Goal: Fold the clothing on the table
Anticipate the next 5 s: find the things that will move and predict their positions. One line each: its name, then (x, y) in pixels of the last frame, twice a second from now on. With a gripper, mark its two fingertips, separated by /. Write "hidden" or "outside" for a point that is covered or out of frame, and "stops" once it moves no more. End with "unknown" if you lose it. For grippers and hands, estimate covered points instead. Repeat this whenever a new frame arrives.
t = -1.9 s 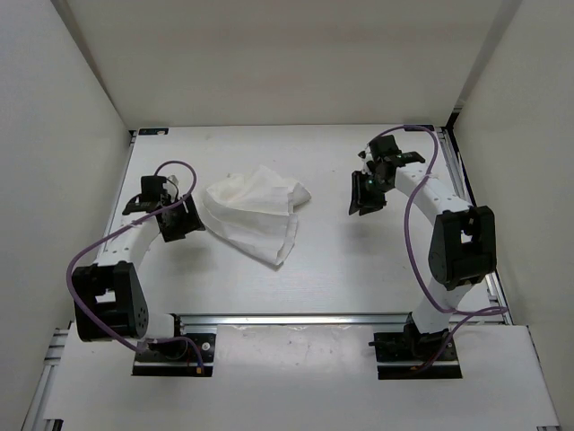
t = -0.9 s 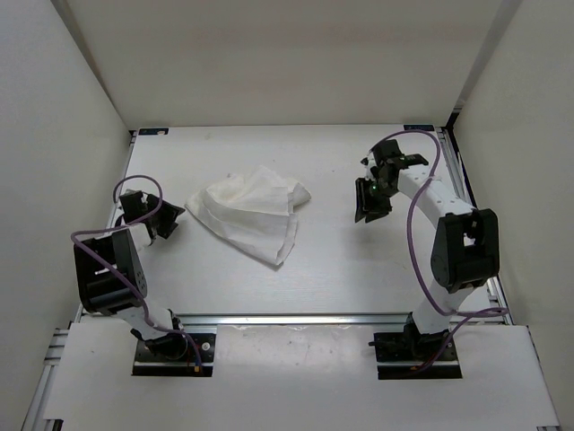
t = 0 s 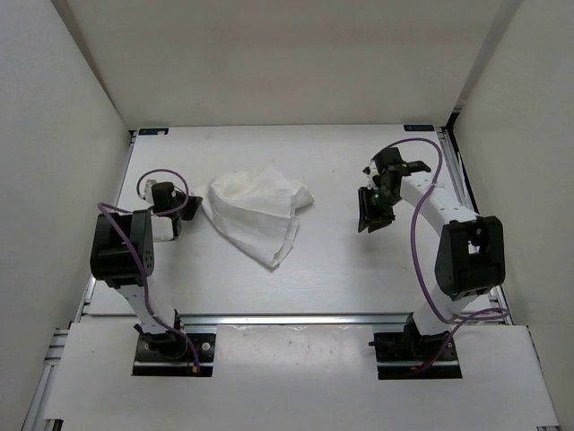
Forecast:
white pleated skirt: (257, 212) (254, 175) (267, 223) (256, 218) (251, 214) (250, 216) (249, 217) (247, 218) (246, 222) (246, 225) (244, 227)
robot's left gripper: (200, 198)/(200, 198) (274, 135)/(274, 135) (238, 184)/(238, 184) (227, 210)/(227, 210) (211, 206)/(211, 206) (216, 211)/(216, 211) (213, 216)/(213, 216) (212, 216)/(212, 216) (211, 220)/(211, 220) (212, 225)/(212, 225) (211, 227)/(211, 227)
robot's right gripper: (359, 230)/(368, 231) (368, 226)/(376, 227) (368, 224)/(376, 224) (345, 231)/(354, 230) (340, 225)/(350, 223) (313, 211)/(321, 204) (307, 178)/(314, 172) (293, 190)/(299, 183) (287, 201)/(288, 200) (278, 199)/(279, 198) (295, 176)/(303, 171)

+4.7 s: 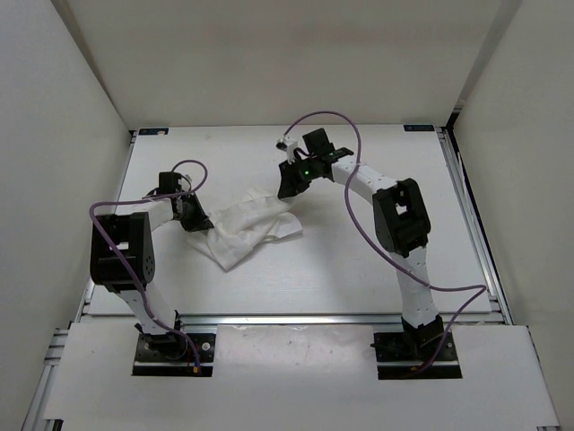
white pleated skirt: (246, 226) (243, 228) (241, 230) (238, 232) (243, 227) (287, 177) (286, 174) (271, 169) (284, 206) (297, 228) (296, 228)
robot's left gripper: (211, 227)/(211, 227) (210, 228)/(210, 228) (205, 229)/(205, 229) (203, 231)/(203, 231) (202, 231)/(202, 231) (227, 142)/(227, 142) (236, 131)/(236, 131) (220, 126)/(220, 126) (225, 167)/(225, 167) (239, 181)/(239, 181) (243, 164)/(243, 164)
robot's right gripper: (279, 196)/(282, 193) (301, 175)/(308, 170) (299, 197)/(303, 193) (289, 199)/(292, 195) (281, 205)/(281, 205) (340, 151)/(340, 151) (353, 149)/(353, 149) (349, 140)/(349, 140) (353, 181)/(353, 181) (350, 177)/(350, 177) (343, 165)/(343, 165)

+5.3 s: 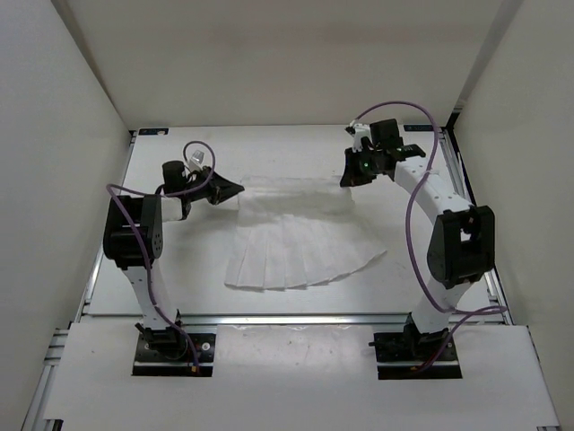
white pleated skirt: (299, 236) (296, 244) (295, 239) (294, 240) (293, 268) (287, 270) (291, 272) stops
robot's left gripper: (243, 188)/(243, 188) (242, 180)/(242, 180) (245, 162)/(245, 162) (240, 207)/(240, 207) (238, 258)/(243, 255) (232, 237)/(239, 232) (221, 236)/(229, 230) (227, 254)/(236, 249) (235, 256)/(236, 255) (239, 244)/(239, 244) (241, 243)/(241, 243)
robot's right gripper: (343, 183)/(343, 183) (349, 191)/(349, 191) (348, 166)/(348, 166) (348, 222)/(348, 222) (346, 268)/(347, 268) (341, 276)/(347, 275) (325, 256)/(328, 256) (327, 241)/(331, 240) (348, 244)/(353, 244) (360, 276)/(361, 276) (357, 294)/(357, 294)

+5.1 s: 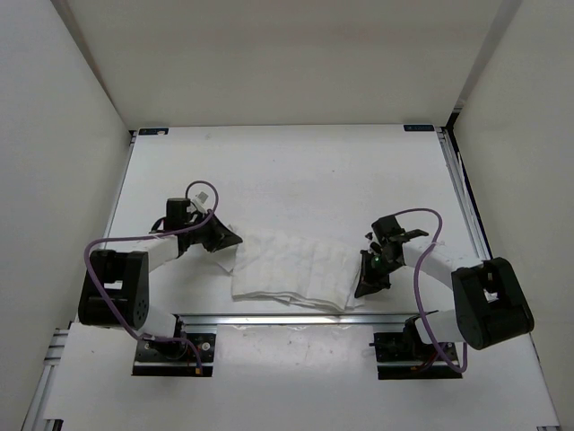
white pleated skirt: (292, 269) (290, 260) (288, 250) (289, 249) (290, 248) (290, 248) (291, 248) (291, 251) (292, 252) (304, 242) (322, 216)
robot's left gripper: (241, 239)/(241, 239) (244, 212)/(244, 212) (248, 192)/(248, 192) (249, 189)/(252, 181) (236, 169)/(239, 165) (235, 190)/(235, 190) (233, 207)/(233, 207) (228, 227)/(228, 227) (229, 236)/(229, 236) (247, 249)/(247, 249) (265, 256)/(265, 256)
robot's right gripper: (356, 294)/(356, 294) (353, 295)/(353, 295) (352, 296)/(352, 296) (353, 295)/(353, 295) (360, 264)/(368, 267) (361, 273)/(367, 276) (359, 274)/(376, 283) (354, 268)/(370, 278) (336, 258)/(346, 264) (359, 244)/(359, 244) (358, 203)/(358, 203)

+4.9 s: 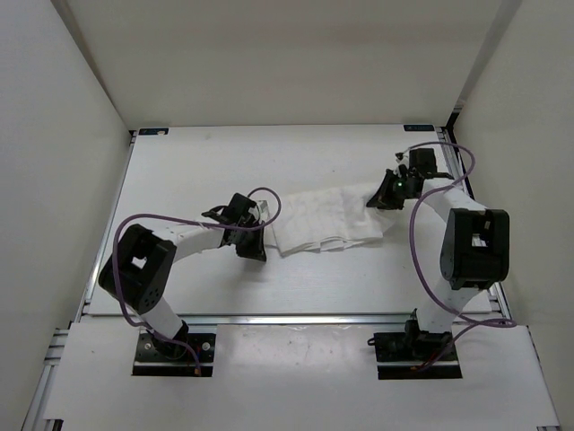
white pleated skirt: (326, 218) (306, 212) (300, 219) (310, 228) (318, 237) (310, 233) (296, 240) (290, 239) (288, 237) stops
robot's left gripper: (265, 258)/(265, 258) (256, 232)/(256, 232) (230, 198)/(230, 198) (240, 207)/(240, 207) (261, 248)/(261, 248) (265, 253)/(265, 253) (265, 252)/(265, 252) (264, 251)/(264, 251) (259, 248)/(259, 248) (236, 225)/(236, 225) (273, 219)/(273, 219)
robot's right gripper: (368, 205)/(368, 205) (336, 201)/(336, 201) (348, 218)/(348, 218) (350, 220)/(350, 220) (364, 230)/(364, 230) (339, 214)/(339, 214) (296, 216)/(296, 216) (278, 227)/(278, 227) (260, 224)/(267, 228) (283, 207)/(283, 207) (277, 238)/(277, 238)

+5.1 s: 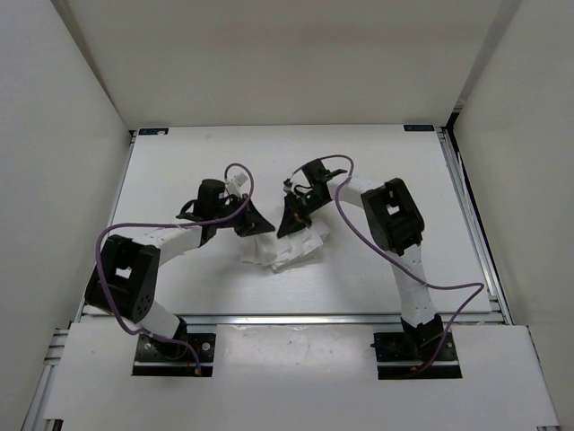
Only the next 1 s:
robot's left gripper: (274, 228)/(274, 228) (255, 249)/(255, 249) (246, 239)/(249, 237)
robot's right gripper: (278, 235)/(278, 235) (298, 199)/(298, 199) (340, 202)/(346, 203)

